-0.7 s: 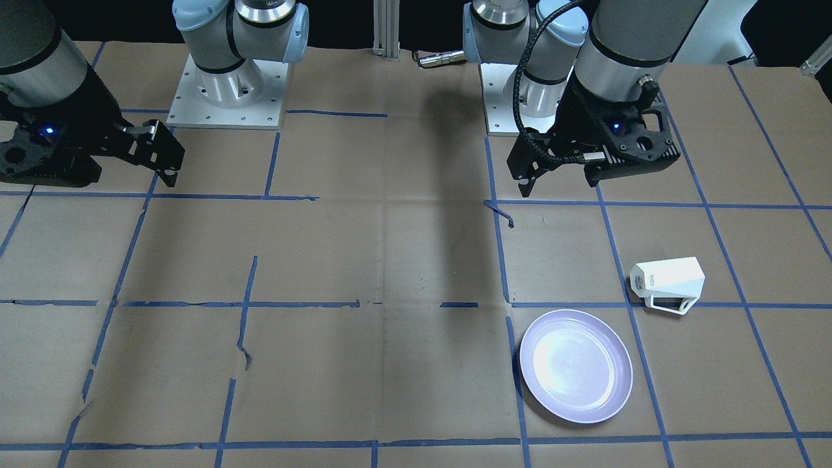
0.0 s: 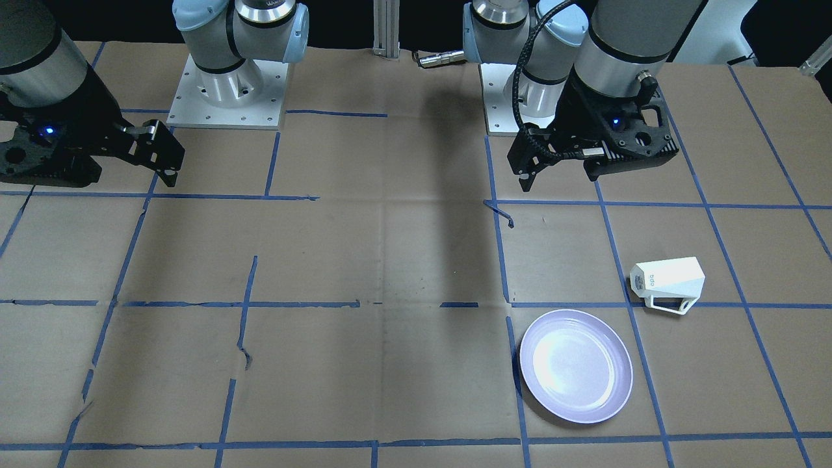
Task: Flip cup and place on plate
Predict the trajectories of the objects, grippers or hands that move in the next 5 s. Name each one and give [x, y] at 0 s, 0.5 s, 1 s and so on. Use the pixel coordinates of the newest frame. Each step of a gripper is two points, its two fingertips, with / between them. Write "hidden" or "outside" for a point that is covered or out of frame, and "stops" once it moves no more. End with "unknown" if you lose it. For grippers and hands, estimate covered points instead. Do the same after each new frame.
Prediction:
white faceted cup with handle: [667, 282] [667, 282] [667, 282] [667, 282] [667, 282] [667, 282] [667, 282] [667, 283] [667, 283] [669, 281] [695, 253]
robot's left gripper: [588, 179]/[528, 188] [643, 192]/[583, 200] [795, 203]/[739, 205] outside/[797, 205] [795, 250]/[773, 239] [728, 278]/[727, 261] [683, 284]/[693, 265] [675, 280]/[690, 262] [680, 286]/[696, 269] [677, 279]/[683, 272] [694, 264]/[695, 263]

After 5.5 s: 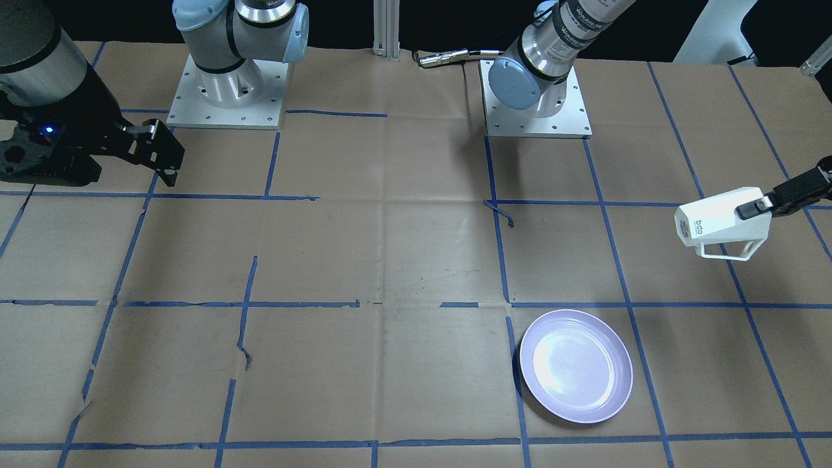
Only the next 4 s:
white faceted cup with handle: [723, 222] [690, 238] [657, 253] [625, 286] [605, 321] [600, 335] [595, 349] stops
robot's left gripper: [734, 218]/[735, 216] [701, 205]/[700, 205] [646, 248]/[643, 248] [606, 269]/[603, 269] [579, 326]/[576, 327] [571, 349]/[568, 349] [587, 343]/[555, 347] [605, 267]/[548, 272] [573, 192]/[512, 192]

